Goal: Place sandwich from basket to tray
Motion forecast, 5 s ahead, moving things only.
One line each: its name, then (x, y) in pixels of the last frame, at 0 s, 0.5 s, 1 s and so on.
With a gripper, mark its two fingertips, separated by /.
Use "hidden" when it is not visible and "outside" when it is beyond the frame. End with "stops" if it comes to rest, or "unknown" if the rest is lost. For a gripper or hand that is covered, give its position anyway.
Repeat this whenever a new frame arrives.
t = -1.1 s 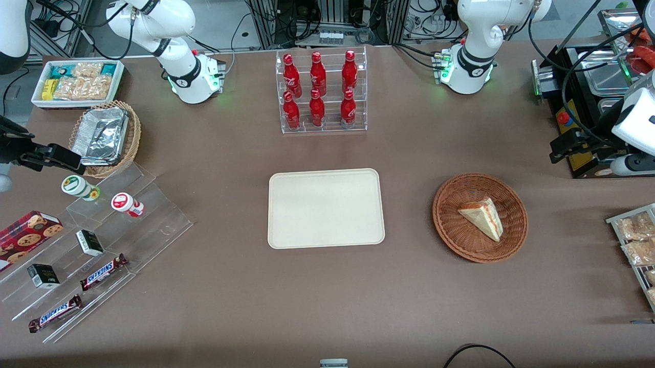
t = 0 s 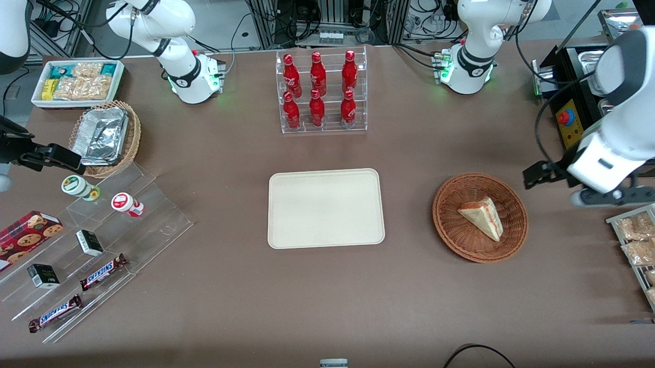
triangular sandwich: (484, 218) (484, 218) (484, 218) (484, 218) (484, 218) (484, 218) (484, 218) (484, 221) (466, 218) (402, 220) (350, 218)
gripper: (527, 186)/(566, 184) (488, 213)/(522, 208) (479, 219)/(507, 211) (478, 219)/(501, 204) (481, 214)/(502, 198) (478, 216)/(498, 200) (477, 217)/(490, 207) (484, 216)/(490, 212) (466, 210)/(470, 208) (399, 210)/(404, 209) (342, 205)/(347, 205)

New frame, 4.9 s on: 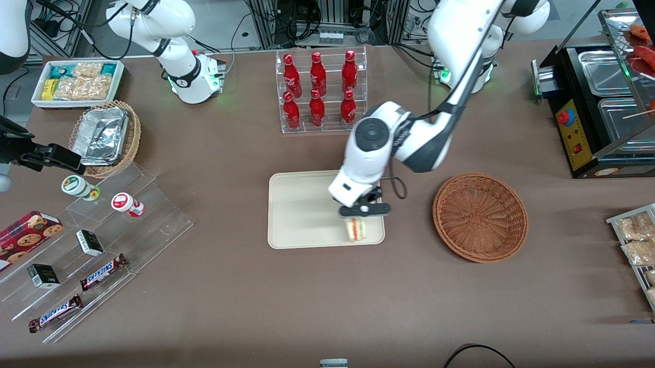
triangular sandwich: (355, 220) (336, 215) (332, 211) (329, 207) stops
gripper: (352, 207)/(357, 206) (333, 202)/(338, 202) (326, 197)/(330, 198) (323, 197)/(333, 197) (312, 199)/(340, 200) (362, 199)/(396, 194) (445, 195)/(482, 187) (530, 181)/(569, 173) (546, 156)/(586, 152) (544, 150)/(586, 149) (548, 156)/(592, 158)

